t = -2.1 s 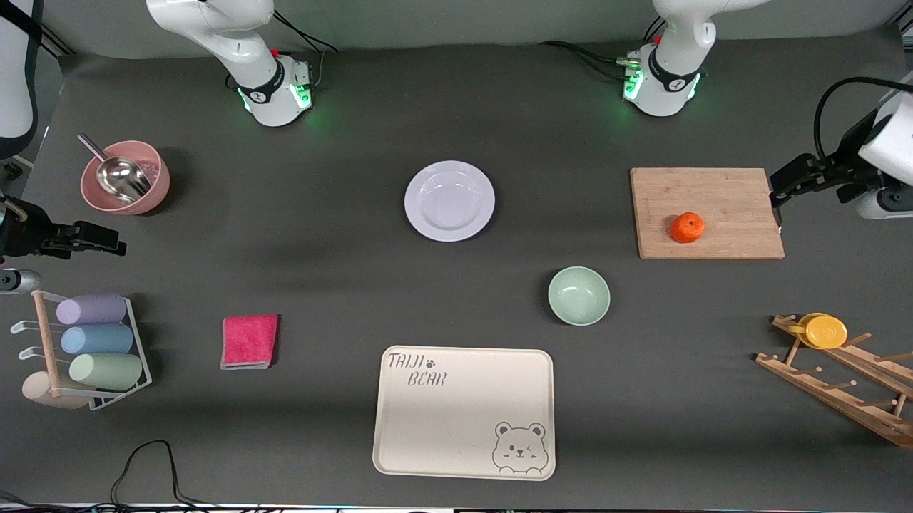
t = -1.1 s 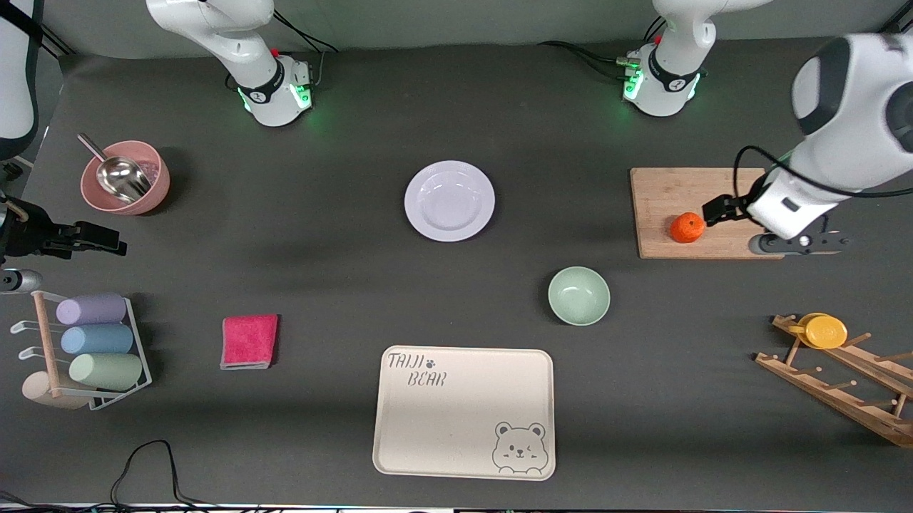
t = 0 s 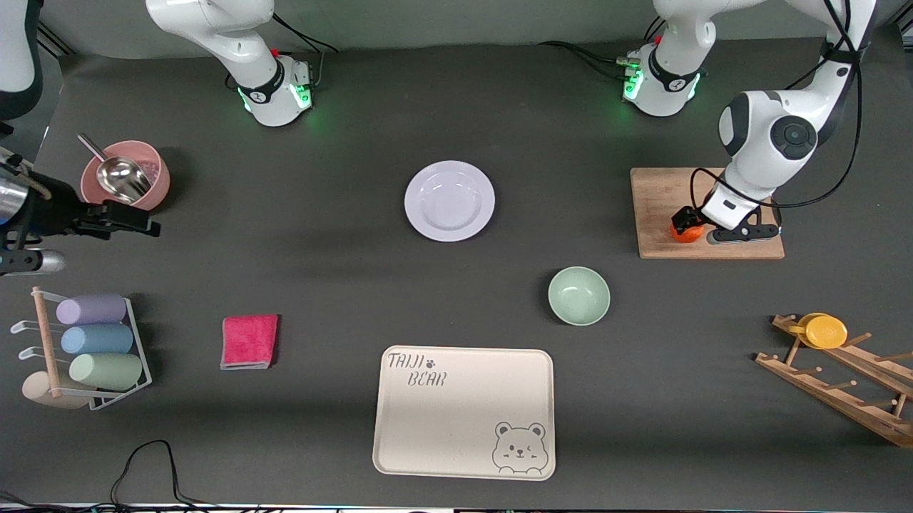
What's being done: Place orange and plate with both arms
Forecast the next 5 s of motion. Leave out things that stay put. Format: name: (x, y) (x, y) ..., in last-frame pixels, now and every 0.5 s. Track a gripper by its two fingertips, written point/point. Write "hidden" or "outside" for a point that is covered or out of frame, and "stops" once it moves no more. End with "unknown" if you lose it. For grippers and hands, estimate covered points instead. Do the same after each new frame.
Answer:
orange: (686, 227) (688, 228) (682, 226) (606, 204) (512, 178) (442, 162) (439, 179) (449, 203) stops
robot's left gripper: (679, 231)/(717, 228) (672, 232)/(706, 229) (668, 230)/(696, 228) (604, 210)/(635, 206) (500, 169)/(532, 161) (425, 168)/(453, 157) (425, 186)/(451, 175) (436, 210)/(460, 198) (436, 211)/(460, 199) (431, 213)/(463, 197) (428, 227)/(463, 210)
robot's right gripper: (112, 234)/(158, 232) (185, 215)/(224, 209) (217, 210)/(247, 203) (222, 214)/(241, 206) (234, 230)/(241, 224) (268, 260)/(273, 264) (274, 267)/(272, 273) (286, 265)/(282, 270) (298, 259)/(296, 265) (305, 257)/(306, 262) (309, 258)/(309, 262)

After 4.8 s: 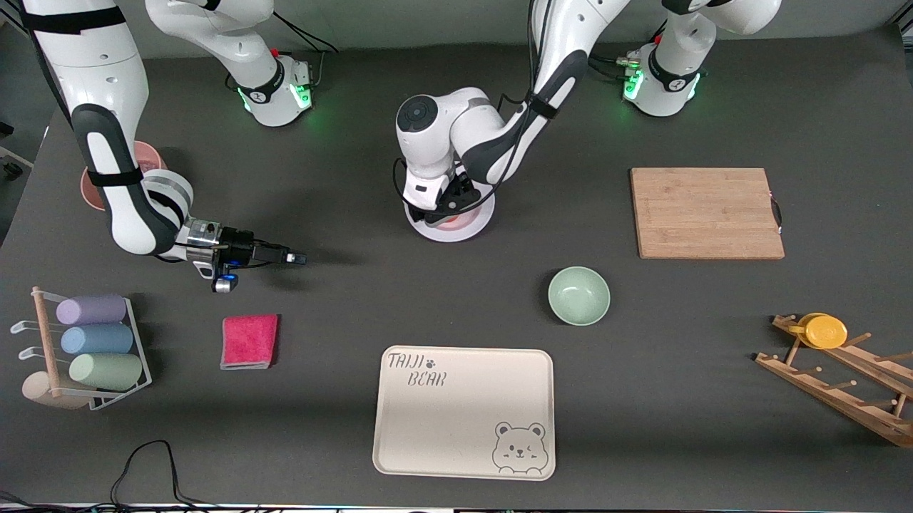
robot's left gripper: (427, 220)/(460, 203) (453, 239)/(495, 225) (581, 217)/(639, 206) (680, 188)/(743, 184) (685, 188)/(746, 184) stops
robot's right gripper: (306, 256)/(307, 260) (331, 259)/(332, 263) (365, 239)/(368, 242) (389, 223)/(395, 221) (397, 222)/(404, 214) (410, 216)/(419, 205) (411, 219)/(420, 207) (417, 218)/(425, 207) (421, 216)/(423, 212) (424, 213)/(425, 211) (422, 223)/(423, 221)

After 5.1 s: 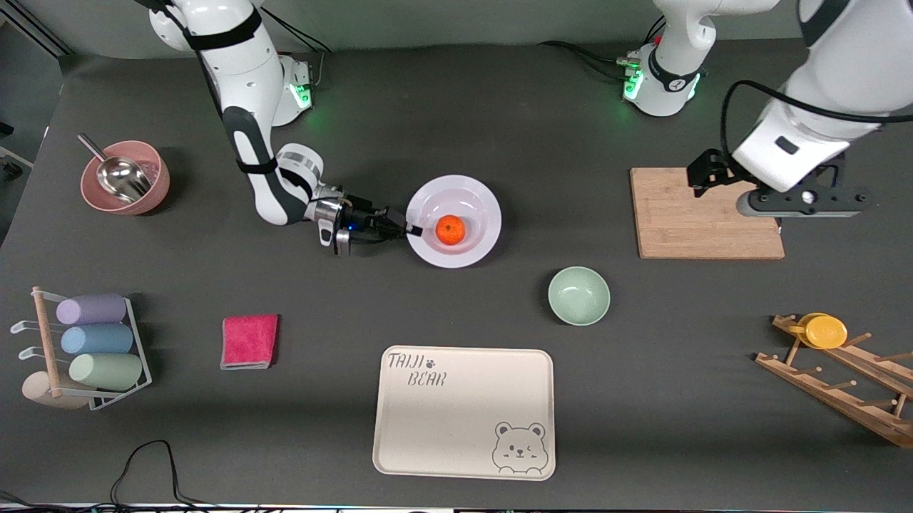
orange: (449, 229) (426, 280) (417, 343) (429, 401) (443, 417) (450, 420) stops
pale lavender plate: (454, 221) (430, 269) (421, 329) (436, 387) (451, 404) (458, 408) stops
robot's left gripper: (697, 191)/(759, 190) (754, 212)/(815, 216) (752, 204)/(813, 209) stops
robot's right gripper: (422, 232)/(422, 231) (397, 283)/(397, 282) (384, 343)/(384, 343) (395, 399)/(396, 400) (420, 413)/(421, 414) (420, 413)/(421, 413) (407, 418)/(414, 419) (376, 424)/(388, 424) (345, 385)/(365, 382) (283, 334)/(311, 328) (203, 293)/(239, 285)

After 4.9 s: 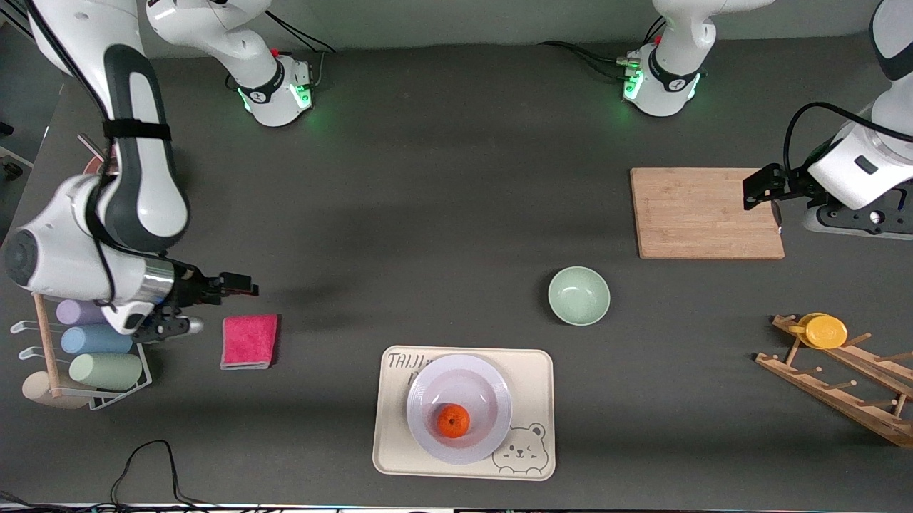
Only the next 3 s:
robot's right gripper: (219, 299)/(253, 291) (153, 280)/(195, 271) (107, 274)/(156, 264) (110, 261)/(158, 254) (134, 251)/(184, 249) (122, 242)/(174, 240) (129, 243)/(179, 237)

